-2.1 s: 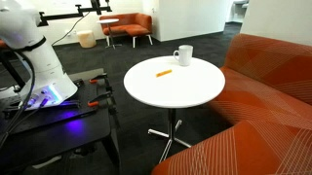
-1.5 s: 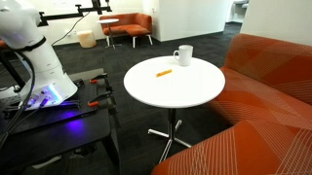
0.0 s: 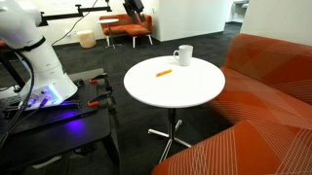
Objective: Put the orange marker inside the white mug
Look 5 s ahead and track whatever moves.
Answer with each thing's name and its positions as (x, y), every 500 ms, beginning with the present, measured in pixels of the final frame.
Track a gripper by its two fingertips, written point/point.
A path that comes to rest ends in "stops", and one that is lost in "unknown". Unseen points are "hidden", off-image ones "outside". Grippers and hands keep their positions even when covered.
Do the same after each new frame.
gripper: (145, 21)/(138, 23) (154, 34)/(146, 34) (159, 46)/(151, 45) (161, 51)/(153, 49) (166, 52)/(157, 50) (171, 62)/(161, 59) (170, 67)/(160, 63) (169, 70)/(160, 66) (171, 72)/(162, 68) (170, 74)/(165, 71) (170, 73)/(168, 72)

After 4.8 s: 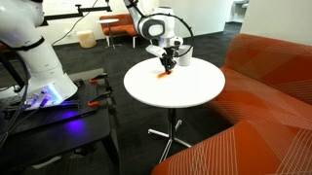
orange marker: (165, 74) (166, 73) (170, 68) (173, 62) (174, 58) (174, 57) (172, 54) (171, 51) (170, 47) (169, 43) (173, 42)
gripper: (169, 73)/(167, 72) (170, 73)/(168, 72) (174, 68)/(172, 67) (178, 61)/(176, 61) (178, 56)/(175, 56) (178, 56)/(175, 56) (176, 53)/(173, 53) (173, 49)/(171, 49) (171, 45)/(168, 45) (171, 41)/(168, 41) (173, 38)/(170, 38)

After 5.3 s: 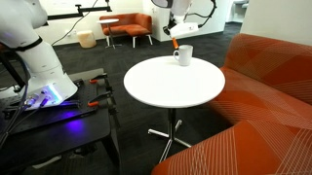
orange marker: (175, 41) (178, 37) (179, 37) (180, 36) (181, 36) (183, 39) (185, 43) hidden hidden hidden hidden
gripper: (174, 37)/(171, 37) (178, 32)/(176, 32) (180, 32)/(177, 33) (180, 32)/(177, 33) (181, 29)/(178, 30) (184, 32)/(181, 33) (185, 35)/(182, 36) (189, 34)/(179, 37) (189, 30)/(176, 34) (185, 25)/(172, 29) (182, 23)/(169, 27)

